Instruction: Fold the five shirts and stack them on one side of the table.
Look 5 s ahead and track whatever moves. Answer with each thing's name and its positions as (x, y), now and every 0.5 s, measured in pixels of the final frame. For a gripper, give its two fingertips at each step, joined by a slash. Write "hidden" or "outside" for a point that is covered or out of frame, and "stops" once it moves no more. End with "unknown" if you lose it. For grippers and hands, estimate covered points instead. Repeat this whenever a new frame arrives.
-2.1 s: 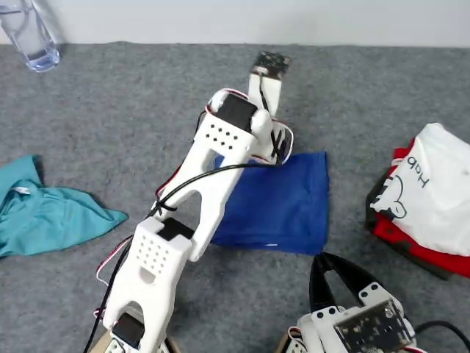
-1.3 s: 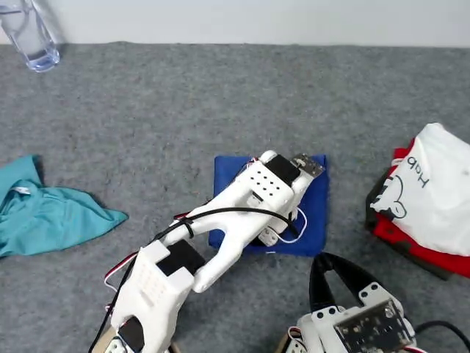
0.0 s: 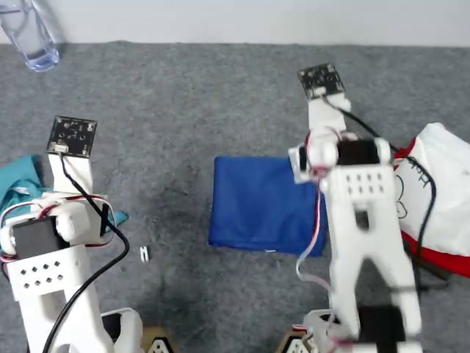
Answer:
folded blue shirt: (269, 203) (269, 203) (270, 201) (273, 192) (273, 193) (274, 194) (275, 188) (277, 182) (279, 176) (280, 169) (281, 166)
left gripper: (75, 216)/(81, 216) (77, 219)/(83, 219) (78, 223)/(84, 223) (78, 224)/(84, 224) (80, 226)/(86, 226) (81, 227)/(87, 227) stops
right gripper: (316, 158)/(330, 153) (316, 162)/(330, 159) (316, 160)/(324, 158) (318, 147)/(324, 145) (313, 156)/(320, 154) (309, 163)/(317, 160) (307, 163)/(314, 158) (306, 162)/(312, 155) (308, 155)/(316, 147) (310, 147)/(322, 137) (307, 147)/(325, 142)

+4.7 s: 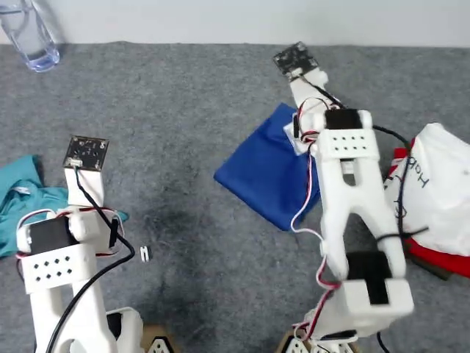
folded blue shirt: (281, 166) (281, 166) (281, 166) (281, 166) (282, 165) (293, 163) (347, 144) (385, 152) (417, 168) (443, 180) (443, 181)
right gripper: (311, 143)/(324, 133) (303, 149)/(325, 149) (295, 155)/(326, 164) (288, 158)/(324, 174) (293, 159)/(312, 168) (313, 153)/(320, 156) (376, 129)/(383, 131) (415, 143)/(420, 145) (446, 166)/(448, 169) (466, 186)/(466, 190) (444, 191)/(448, 194)

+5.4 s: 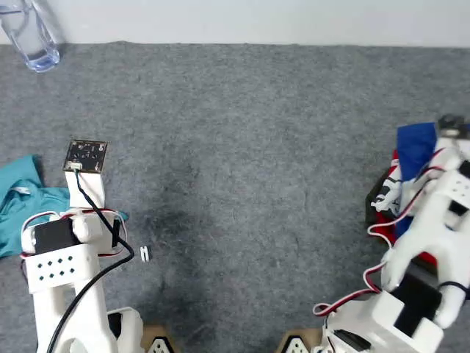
teal shirt: (38, 213) (38, 213) (38, 213) (38, 213) (38, 213) (38, 213) (35, 211) (77, 217) (123, 224) (151, 227) (151, 227)
left gripper: (84, 231)/(90, 231) (84, 231)/(90, 231) (82, 230)/(88, 230) (66, 223)/(78, 225) (46, 213)/(76, 225) (64, 209)/(101, 229) (77, 193)/(84, 198) (123, 184)/(129, 189) (131, 196)/(146, 199) (94, 212)/(125, 213) (87, 231)/(103, 233)
right gripper: (427, 194)/(433, 198) (452, 185)/(459, 188) (467, 185)/(469, 189) (461, 189)/(466, 197) (424, 200)/(446, 204) (404, 223)/(421, 223) (395, 234)/(409, 231) (391, 239)/(404, 236) (378, 243)/(392, 238) (358, 246)/(373, 238) (294, 241)/(314, 226)

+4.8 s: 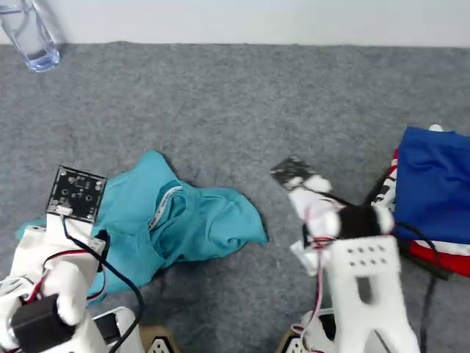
teal shirt: (151, 227) (151, 227) (155, 224) (178, 215) (212, 209) (230, 206) (230, 206) (230, 206) (230, 207) (231, 207) (240, 206)
left gripper: (85, 229)/(104, 231) (90, 236)/(100, 237) stops
right gripper: (312, 239)/(331, 225) (259, 246)/(279, 227) (258, 225)/(269, 215) (307, 175)/(314, 168) (322, 165)/(336, 152) (283, 189)/(300, 170) (207, 234)/(220, 210) (178, 247)/(187, 221) (174, 247)/(180, 230) (186, 236)/(189, 229) (238, 251)/(246, 235)

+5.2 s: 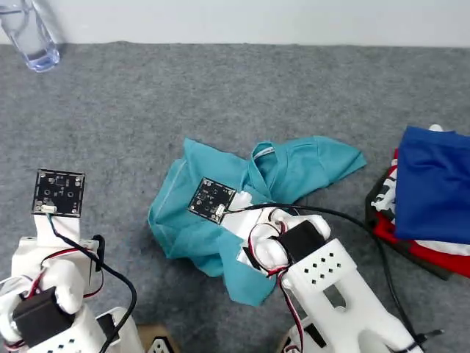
right gripper: (255, 256)/(265, 237) (241, 259)/(250, 225) (231, 260)/(233, 213) (229, 252)/(230, 238) (235, 247)/(236, 238) (235, 251)/(237, 239) (235, 253)/(237, 238) (232, 258)/(233, 238) (228, 260)/(229, 241) (227, 256)/(227, 247) (225, 252)/(226, 245)

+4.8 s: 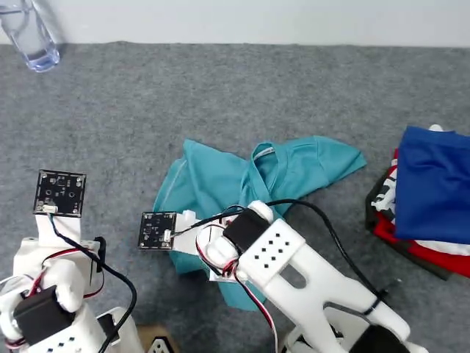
teal shirt: (245, 208) (245, 207) (246, 199) (254, 164) (261, 155) (269, 153) (276, 151) (266, 178) (258, 197) stops
left gripper: (93, 237)/(100, 238) (93, 237)/(100, 238) (93, 237)/(100, 238) (104, 227)/(110, 226) (98, 217)/(103, 216) (87, 208)/(92, 206) (75, 200)/(80, 197) (67, 198)/(72, 195) (63, 199)/(69, 196) (65, 200)/(70, 198) (66, 202)/(72, 199)
right gripper: (226, 253)/(226, 246) (224, 249)/(225, 243) (261, 209)/(265, 202) (296, 102)/(303, 95) (307, 59)/(319, 52) (313, 36)/(330, 28) (319, 12)/(341, 5) (299, 5)/(316, 0) (290, 16)/(300, 12) (307, 55)/(326, 41) (318, 85)/(352, 57)

